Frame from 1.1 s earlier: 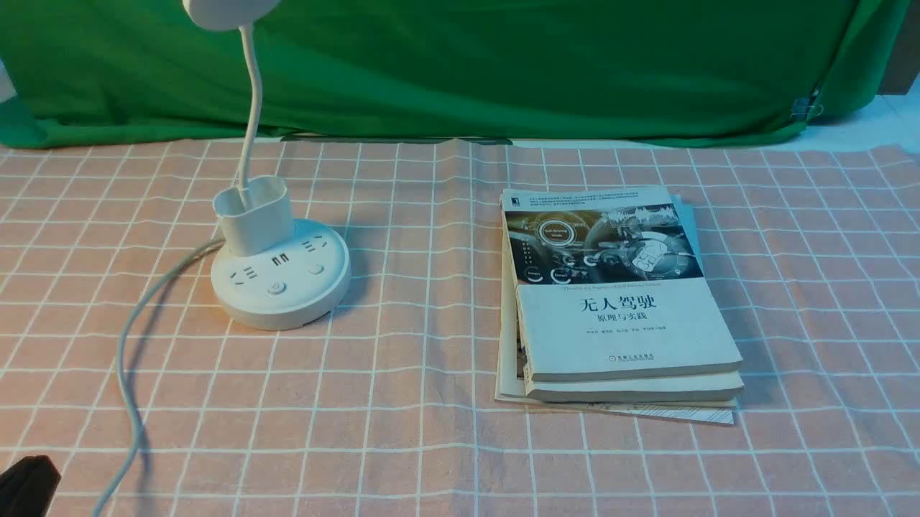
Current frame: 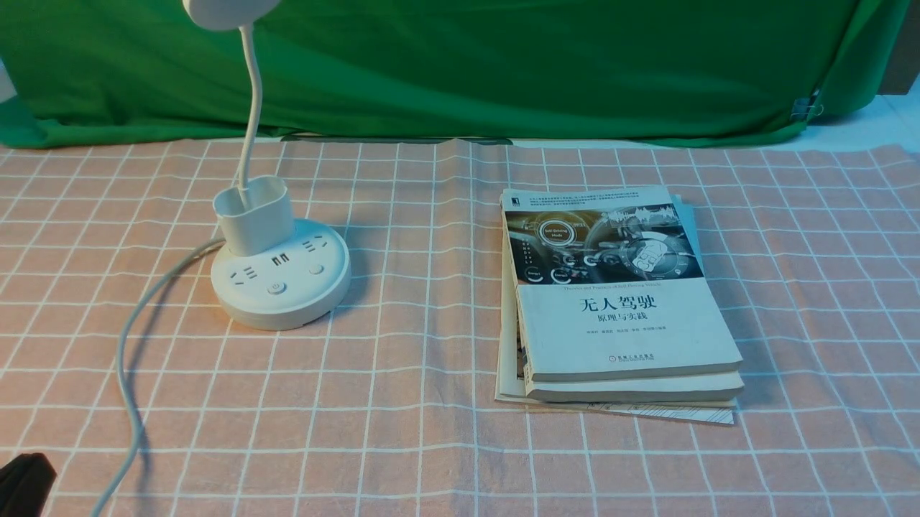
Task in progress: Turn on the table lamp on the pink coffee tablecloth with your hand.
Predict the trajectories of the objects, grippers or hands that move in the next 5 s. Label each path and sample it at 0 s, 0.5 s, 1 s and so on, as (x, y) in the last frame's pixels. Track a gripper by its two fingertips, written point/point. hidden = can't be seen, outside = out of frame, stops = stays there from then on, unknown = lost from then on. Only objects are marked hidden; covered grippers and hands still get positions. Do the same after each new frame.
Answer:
robot's left gripper: (31, 471)/(35, 471) outside outside outside (250, 371)/(253, 371) (313, 232)/(315, 233) (318, 248)/(320, 249) (321, 263)/(323, 263) (318, 251)/(320, 251) (323, 383)/(325, 383) (96, 229)/(99, 230)

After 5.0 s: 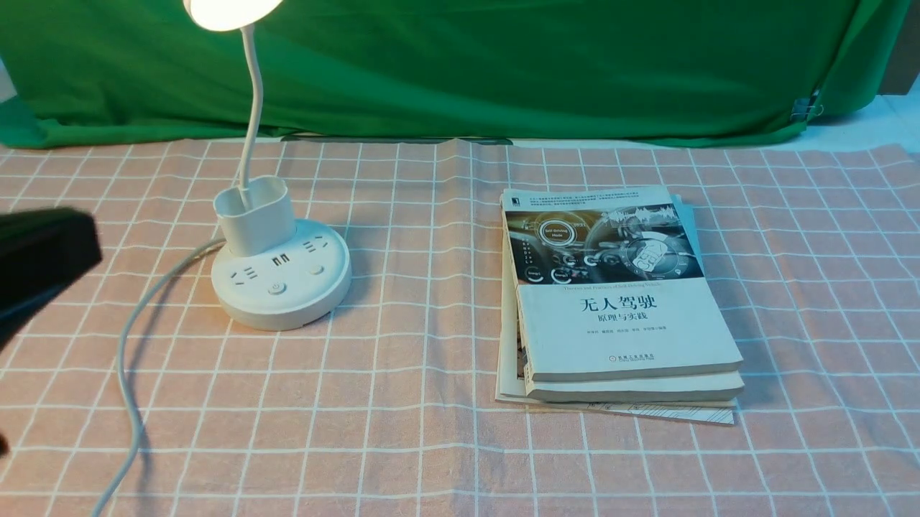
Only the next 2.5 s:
robot's left gripper: (82, 242)/(85, 244) (111, 388)/(114, 390) outside (5, 476)/(9, 476) stops

